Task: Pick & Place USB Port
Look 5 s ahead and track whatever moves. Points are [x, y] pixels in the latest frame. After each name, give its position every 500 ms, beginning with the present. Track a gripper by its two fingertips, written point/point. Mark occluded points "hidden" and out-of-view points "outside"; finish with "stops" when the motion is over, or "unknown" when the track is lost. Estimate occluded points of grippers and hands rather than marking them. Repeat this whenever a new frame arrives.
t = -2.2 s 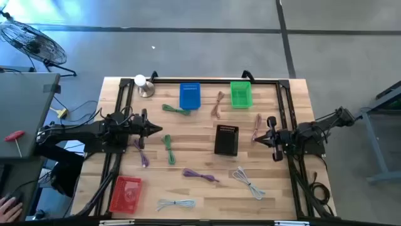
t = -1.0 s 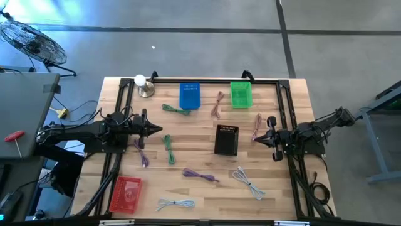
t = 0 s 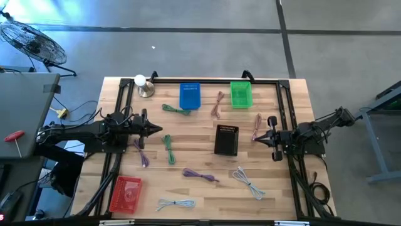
robot's left gripper: [163, 130]/[163, 130] [162, 129]/[162, 129] [161, 125]/[161, 127] [161, 118]/[162, 125] [161, 117]/[161, 125] [161, 119]/[162, 127] [162, 122]/[161, 130] [162, 126]/[161, 134] [162, 124]/[161, 132] [162, 122]/[162, 130] [162, 120]/[162, 129]
robot's right gripper: [255, 140]/[255, 140] [256, 137]/[256, 137] [260, 124]/[260, 121] [263, 114]/[265, 108] [268, 111]/[273, 109] [262, 119]/[268, 118] [258, 119]/[264, 118] [255, 126]/[261, 125] [253, 129]/[258, 128] [256, 125]/[256, 125] [250, 130]/[250, 130]

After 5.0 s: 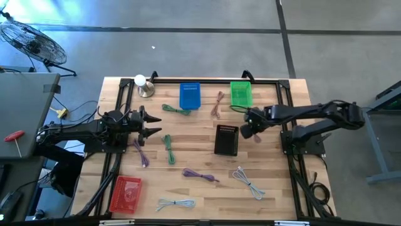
pink coiled USB cable: [253, 130] [230, 123] [211, 127] [206, 130] [204, 130] [202, 128] [188, 124] [155, 123] [140, 154] [132, 181] [132, 188]
robot's left gripper: [162, 120]/[162, 129] [159, 118]/[157, 128] [172, 118]/[169, 128] [198, 123]/[194, 133] [204, 121]/[200, 132] [203, 125]/[203, 126] [195, 126]/[195, 126] [158, 118]/[158, 118] [140, 154]/[141, 154] [136, 176]/[136, 176] [133, 183]/[133, 184]
robot's right gripper: [250, 130]/[250, 130] [225, 120]/[225, 120] [208, 128]/[208, 128] [202, 132]/[202, 132] [203, 132]/[203, 132] [203, 131]/[204, 127] [211, 133]/[211, 124] [212, 131]/[213, 123] [212, 128]/[214, 121] [212, 132]/[212, 126] [212, 139]/[211, 132]

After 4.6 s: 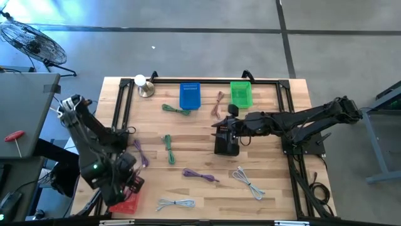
robot's left gripper: [135, 177]/[136, 178] [132, 185]/[132, 185] [133, 187]/[133, 187] [130, 188]/[134, 190] [144, 181]/[147, 185] [169, 147]/[171, 153] [161, 110]/[163, 116] [164, 97]/[165, 102] [163, 106]/[163, 110] [172, 105]/[171, 109] [170, 107]/[169, 111]
robot's right gripper: [212, 135]/[212, 128] [212, 139]/[211, 132] [213, 142]/[212, 135] [213, 143]/[212, 136] [213, 145]/[212, 138] [214, 146]/[213, 139] [215, 141]/[215, 134] [215, 138]/[215, 131] [217, 139]/[217, 132] stops

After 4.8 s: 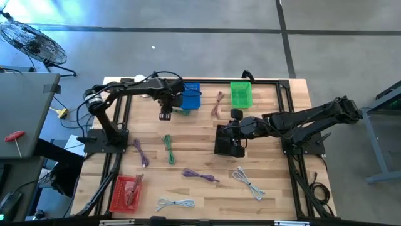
green coiled USB cable: [176, 110] [176, 110] [176, 110] [174, 110] [170, 110] [174, 106] [185, 102] [190, 114] [196, 117] [200, 118] [204, 118]
robot's left gripper: [170, 106]/[170, 110] [171, 105]/[170, 109] [171, 106]/[171, 109] [170, 107]/[170, 111] [167, 110]/[167, 110] [165, 110]/[165, 110] [185, 102]/[185, 103] [197, 117]/[197, 118] [202, 121]/[202, 122] [210, 124]/[209, 124] [211, 124]/[211, 124]
robot's right gripper: [219, 139]/[219, 132] [219, 139]/[219, 132] [219, 139]/[219, 132] [219, 139]/[219, 132] [219, 139]/[219, 132] [219, 137]/[219, 130] [210, 124]/[211, 117] [208, 125]/[209, 117] [208, 125]/[209, 117] [208, 125]/[209, 118] [208, 122]/[208, 116]

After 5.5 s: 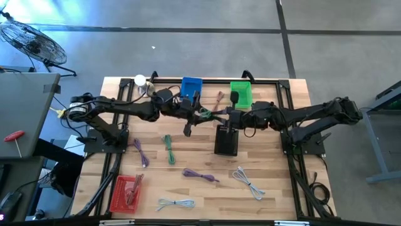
green coiled USB cable: [205, 115] [217, 116] [239, 87] [239, 79] [237, 82] [236, 86] [236, 90] stops
robot's left gripper: [215, 115]/[214, 119] [214, 117]/[213, 124] [210, 120]/[208, 127] [206, 127]/[204, 133] [203, 146]/[199, 153] [202, 148]/[199, 155] [201, 149]/[198, 155] [199, 148]/[196, 154] [197, 148]/[194, 155] [193, 150]/[190, 156] [196, 149]/[194, 155]
robot's right gripper: [208, 114]/[208, 114] [220, 112]/[220, 112] [241, 89]/[241, 89] [231, 80]/[231, 79] [236, 82]/[237, 82] [239, 88]/[239, 88] [236, 91]/[240, 89] [229, 90]/[231, 86] [245, 141]/[243, 135] [245, 170]/[244, 163] [248, 186]/[249, 180]

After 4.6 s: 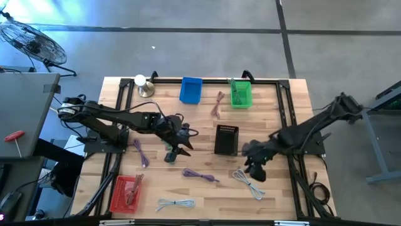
pale blue coiled USB cable: [249, 183] [249, 183] [249, 183] [250, 181] [251, 179] [252, 179] [253, 178] [246, 176] [233, 171] [223, 170] [213, 167]
robot's left gripper: [193, 150]/[191, 156] [196, 149]/[194, 155] [196, 151]/[193, 157] [195, 152]/[192, 157] [192, 159]/[189, 165] [191, 163]/[187, 169] [191, 163]/[187, 169] [192, 159]/[189, 165] [194, 156]/[191, 163] [203, 153]/[199, 161] [206, 152]/[199, 165]
robot's right gripper: [245, 173]/[245, 166] [247, 190]/[248, 184] [246, 188]/[247, 183] [249, 181]/[250, 177] [251, 174]/[252, 172] [251, 171]/[251, 171] [251, 172]/[251, 172] [242, 171]/[242, 171] [231, 177]/[231, 177] [219, 169]/[219, 169] [213, 165]/[213, 165]

